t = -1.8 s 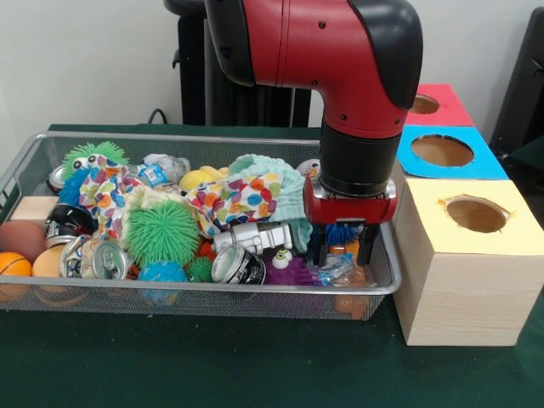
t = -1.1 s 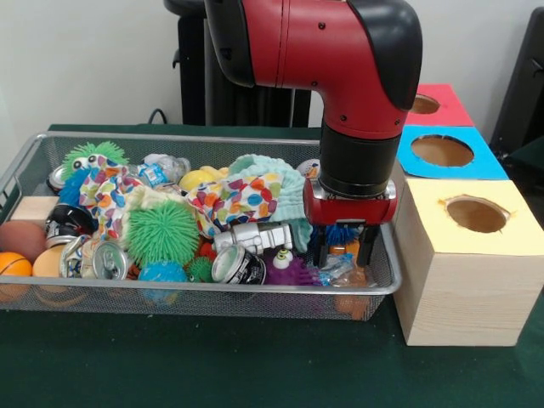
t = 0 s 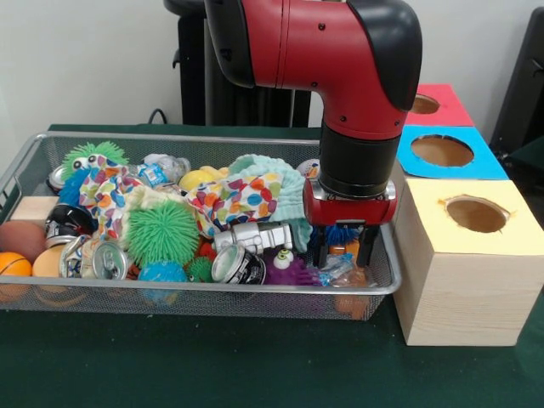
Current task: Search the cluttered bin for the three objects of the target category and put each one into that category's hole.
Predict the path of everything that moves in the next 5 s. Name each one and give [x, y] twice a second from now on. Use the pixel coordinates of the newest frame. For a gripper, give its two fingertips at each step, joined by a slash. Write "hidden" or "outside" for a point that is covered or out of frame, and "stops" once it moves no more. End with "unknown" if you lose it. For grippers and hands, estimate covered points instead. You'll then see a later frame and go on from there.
robot gripper: [320, 266]/[362, 266] [320, 266]/[362, 266] [321, 266]/[362, 266] [324, 266]/[360, 266] [333, 266]/[354, 266] [334, 266]/[354, 266] [339, 263]/[354, 263] [353, 244]/[366, 244] [375, 211]/[389, 211] [371, 214]/[385, 214] [346, 231]/[361, 231]

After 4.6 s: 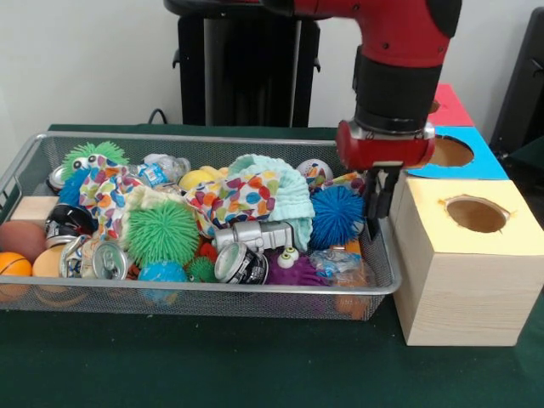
robot gripper: [369, 216]/[382, 216] [340, 235]/[356, 235] [325, 243]/[348, 243] [316, 245]/[354, 244] [315, 247]/[356, 246] [318, 249]/[359, 248] [321, 249]/[361, 248] [329, 241]/[370, 241] [350, 218]/[394, 218] [358, 203]/[408, 204] [325, 214]/[375, 217]

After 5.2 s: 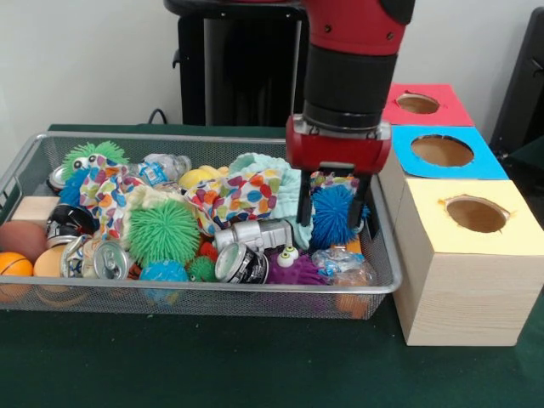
robot gripper: [303, 224]/[353, 226] [304, 234]/[352, 237] [310, 236]/[357, 238] [270, 216]/[320, 220] [175, 187]/[228, 194] [85, 181]/[136, 190] [56, 193]/[105, 202] [76, 211]/[124, 217] [64, 216]/[111, 220] [60, 215]/[105, 219] [41, 221]/[87, 225]

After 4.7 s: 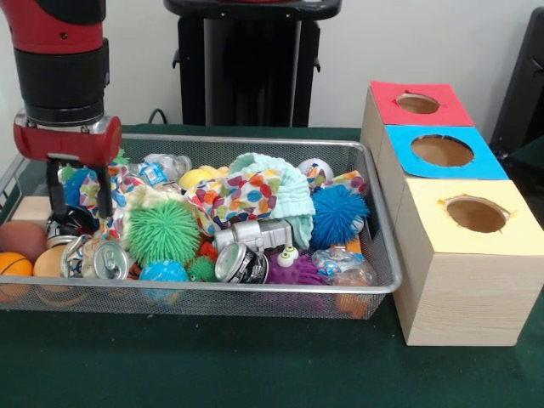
polka-dot cloth: [109, 196] [109, 196] [109, 196] [109, 196] [109, 196] [110, 196] [110, 196] [111, 196] [119, 198] [156, 200] [155, 205]
crushed silver can: [95, 258] [95, 258] [95, 258] [95, 258] [98, 258] [102, 258] [103, 258] [106, 258] stops
green spiky ball: [162, 234] [162, 234] [162, 234] [162, 234] [164, 233] [166, 233] [167, 233] [167, 233] [168, 233] [187, 236] [185, 237]
brown toy football: [20, 241] [20, 241] [20, 241] [20, 241] [18, 243] [18, 247] [19, 249] [27, 242] [32, 239] stops
robot gripper: [60, 214]/[105, 218] [28, 225]/[74, 230] [5, 234]/[48, 241] [0, 244]/[37, 251] [0, 256]/[40, 263] [3, 266]/[45, 272] [3, 268]/[45, 274] [9, 256]/[52, 262] [55, 236]/[99, 240] [117, 235]/[161, 235] [118, 239]/[161, 239]

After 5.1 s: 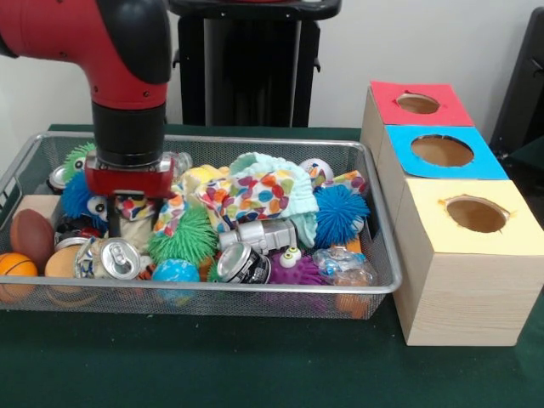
polka-dot cloth: [153, 206] [141, 220] [138, 225] [140, 212] [124, 210] stops
crushed silver can: [108, 258] [107, 259] [111, 259] [122, 259] stops
robot gripper: [115, 240]/[158, 240] [98, 257]/[140, 259] [96, 262]/[138, 264] [108, 229]/[154, 232] [117, 202]/[168, 203] [128, 212]/[178, 214] [133, 223]/[182, 223] [126, 229]/[175, 230] [109, 251]/[160, 253] [127, 289]/[178, 291] [145, 309]/[195, 310]

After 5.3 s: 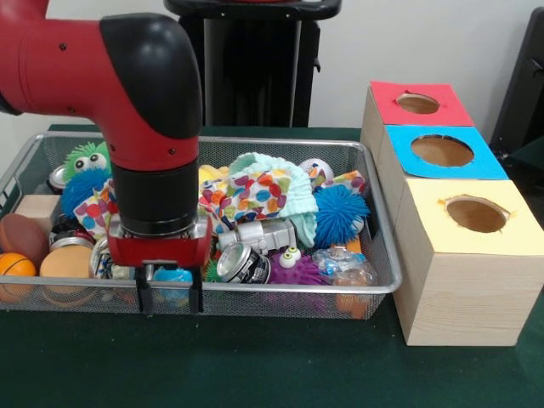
polka-dot cloth: [124, 210] [124, 210] [124, 210] [124, 210] [123, 210] [119, 211] [107, 207] [87, 198] [85, 196] [102, 194] [104, 192]
crushed silver can: [122, 259] [122, 259] [122, 259] [122, 259] [122, 259] [118, 259] [93, 256] [66, 253] [75, 254] [96, 256] [96, 257]
robot gripper: [146, 312]/[196, 313] [128, 272]/[182, 273] [133, 248]/[186, 250] [139, 230]/[192, 232] [149, 243]/[197, 244] [150, 251]/[194, 252] [100, 239]/[146, 243] [27, 224]/[71, 229] [18, 213]/[63, 219] [56, 198]/[103, 202] [73, 187]/[121, 190]

